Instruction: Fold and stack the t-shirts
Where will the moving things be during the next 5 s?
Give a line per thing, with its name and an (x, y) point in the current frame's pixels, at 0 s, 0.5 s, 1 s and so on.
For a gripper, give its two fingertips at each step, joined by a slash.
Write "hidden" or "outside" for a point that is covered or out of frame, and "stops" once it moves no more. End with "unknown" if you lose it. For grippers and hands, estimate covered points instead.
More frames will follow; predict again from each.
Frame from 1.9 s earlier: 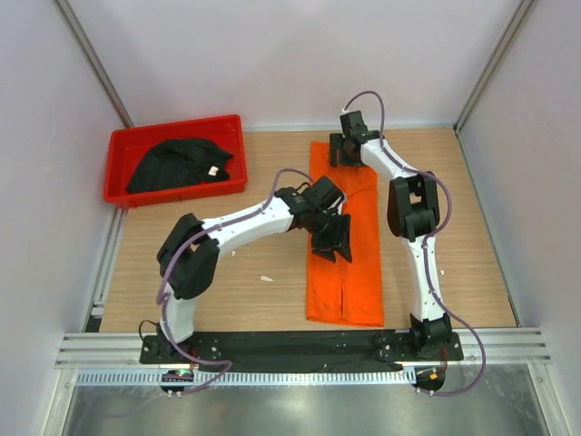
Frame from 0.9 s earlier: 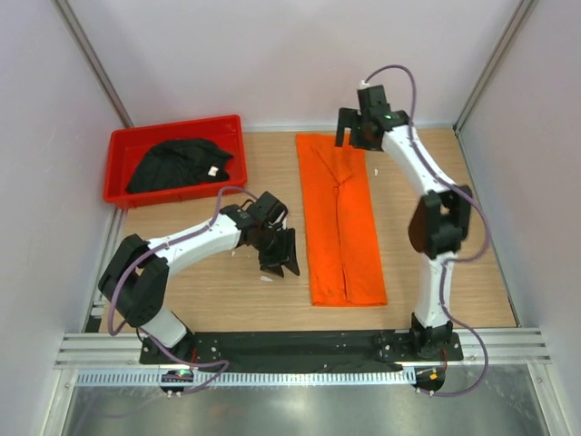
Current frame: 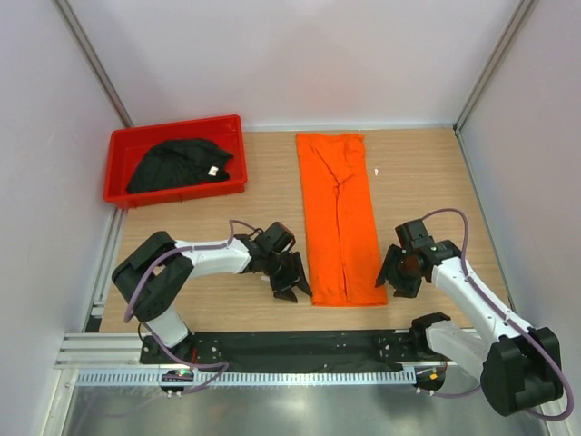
orange t-shirt: (340, 221) (340, 221) (340, 221) (340, 221) (340, 218) (337, 190) stops
robot's left gripper: (298, 299)/(311, 293) (308, 298)/(320, 292) (311, 301)/(321, 295) (316, 301)/(316, 300) (315, 291)/(315, 291) (313, 206)/(313, 206) (310, 194)/(310, 194) (302, 198)/(307, 193) (310, 195)/(315, 193) (319, 216)/(322, 215) (316, 208)/(323, 206)
robot's right gripper: (377, 285)/(393, 293) (375, 289)/(391, 297) (375, 291)/(390, 299) (378, 293)/(381, 296) (375, 279)/(375, 279) (372, 201)/(372, 201) (366, 187)/(366, 187) (362, 180)/(370, 186) (358, 193)/(370, 197) (344, 208)/(352, 209) (339, 161)/(350, 163)

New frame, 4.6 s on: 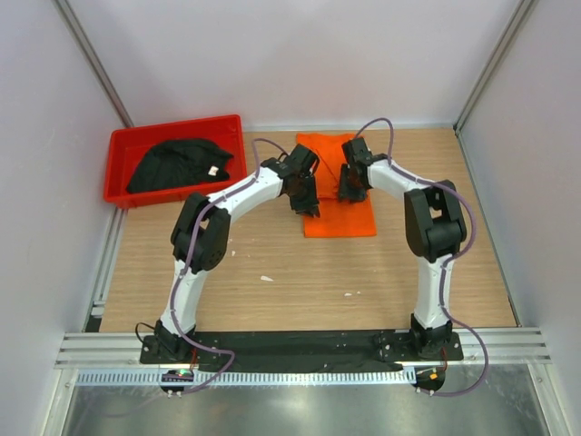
orange t-shirt: (336, 186) (336, 186) (336, 186) (329, 202) (311, 238) stops
robot's left gripper: (315, 216)/(319, 215) (321, 201)/(328, 199) (316, 222)/(320, 221) (304, 242)/(308, 241) (286, 272)/(295, 272) (278, 246)/(282, 244) (272, 239)/(278, 237) (256, 276)/(268, 268) (268, 288)/(275, 275) (271, 300)/(277, 287) (272, 297)/(276, 287)
robot's right gripper: (341, 200)/(350, 201) (346, 172)/(358, 174) (358, 205)/(359, 205) (355, 235)/(355, 235) (353, 248)/(357, 250) (336, 235)/(336, 235) (345, 226)/(346, 227) (353, 258)/(367, 266) (353, 282)/(363, 294) (352, 286)/(359, 296) (349, 289)/(356, 297)

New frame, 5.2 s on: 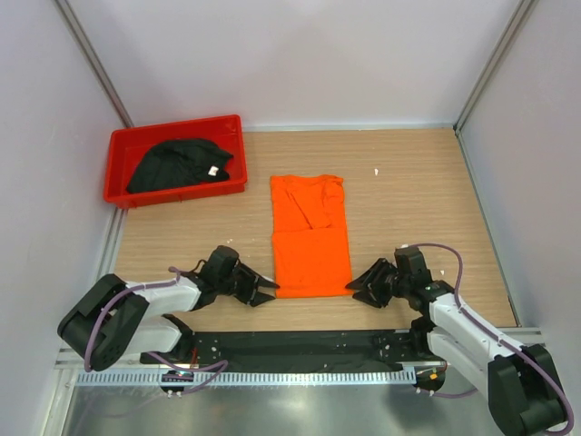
orange t-shirt: (310, 236) (310, 236) (310, 236) (310, 236) (310, 236) (309, 241) (307, 246) (306, 230) (306, 215) stops
robot's left gripper: (273, 296)/(276, 286) (275, 297)/(280, 285) (277, 298)/(281, 287) (275, 300)/(280, 290) (276, 293)/(276, 293) (268, 292)/(268, 292) (263, 296)/(263, 296) (271, 222)/(271, 222) (276, 179)/(284, 173) (254, 188)/(268, 184) (263, 217)/(276, 214)
robot's right gripper: (347, 287)/(354, 296) (347, 287)/(353, 295) (347, 287)/(353, 295) (347, 287)/(351, 294) (349, 292)/(349, 292) (351, 293)/(351, 293) (348, 303)/(348, 303) (338, 227)/(338, 227) (341, 191)/(347, 199) (336, 190)/(350, 202) (331, 228)/(346, 238)

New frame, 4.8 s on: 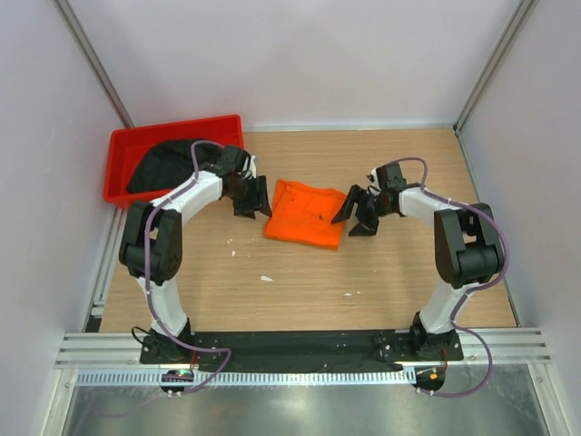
orange t-shirt: (306, 214) (307, 220) (310, 242) (310, 242) (310, 242) (310, 242) (310, 242) (307, 241) (308, 233) (304, 223) (307, 212)
robot's left gripper: (256, 217)/(271, 214) (275, 233)/(285, 231) (268, 237)/(282, 235) (275, 223)/(285, 222) (273, 219)/(284, 219) (276, 221)/(285, 221) (280, 221)/(280, 221) (273, 213)/(273, 213) (269, 210)/(269, 210) (262, 208)/(262, 208) (269, 190)/(269, 190)
robot's right gripper: (333, 222)/(348, 233) (324, 232)/(338, 241) (338, 236)/(355, 245) (342, 219)/(352, 222) (339, 215)/(346, 218) (337, 216)/(344, 219) (341, 220)/(341, 220) (337, 211)/(337, 211) (331, 194)/(332, 194) (325, 188)/(325, 188) (332, 174)/(332, 174)

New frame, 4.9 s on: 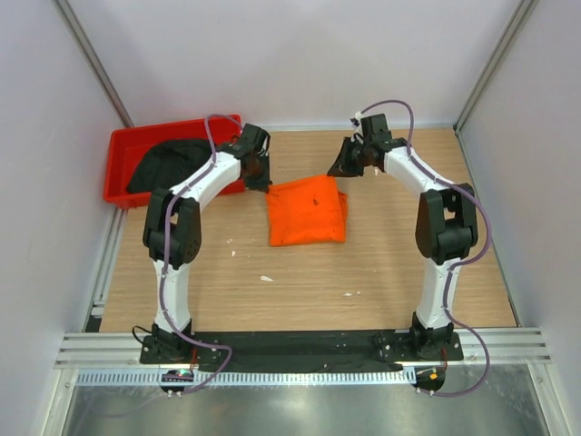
orange t-shirt: (307, 212) (311, 211) (316, 210) (318, 211) (318, 211) (318, 211) (318, 211) (326, 214) (340, 223) stops
robot's left gripper: (267, 191)/(267, 191) (280, 180)/(280, 180) (276, 181)/(286, 180) (313, 182)/(322, 183) (337, 224)/(353, 231) (337, 231)/(353, 243) (337, 237)/(340, 239) (339, 248)/(339, 248) (335, 252)/(344, 260) (303, 228)/(314, 232) (300, 235)/(311, 239)
robot's right gripper: (331, 174)/(331, 174) (348, 191)/(348, 191) (353, 190)/(353, 190) (356, 190)/(367, 194) (349, 192)/(362, 197) (347, 194)/(359, 201) (353, 190)/(353, 190) (365, 205)/(365, 205) (374, 218)/(389, 225) (365, 240)/(383, 256) (362, 223)/(375, 238)

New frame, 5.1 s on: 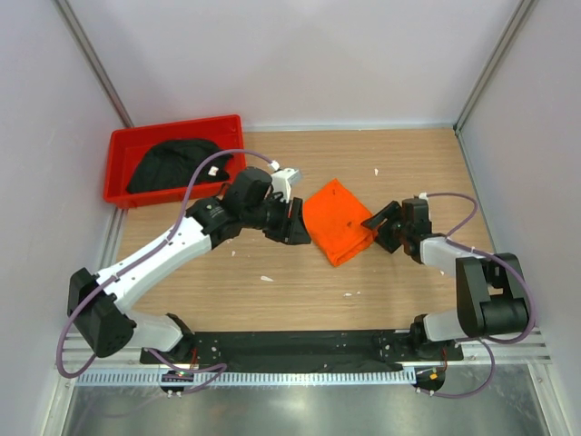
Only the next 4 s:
orange t-shirt: (340, 223) (337, 219) (381, 226) (415, 240) (443, 254) (450, 267) (455, 274) stops
robot's left gripper: (300, 236)/(310, 240) (297, 235)/(308, 239) (291, 238)/(302, 241) (289, 242)/(299, 245) (289, 241)/(298, 243) (289, 238)/(297, 240) (289, 239)/(297, 241) (289, 241)/(297, 243) (285, 243)/(294, 245)
robot's right gripper: (364, 224)/(375, 237) (368, 224)/(368, 224) (418, 238)/(418, 238) (467, 266)/(467, 266) (478, 279)/(478, 279) (490, 281)/(490, 281) (493, 286)/(494, 287) (499, 266)/(505, 274) (424, 237)/(424, 238)

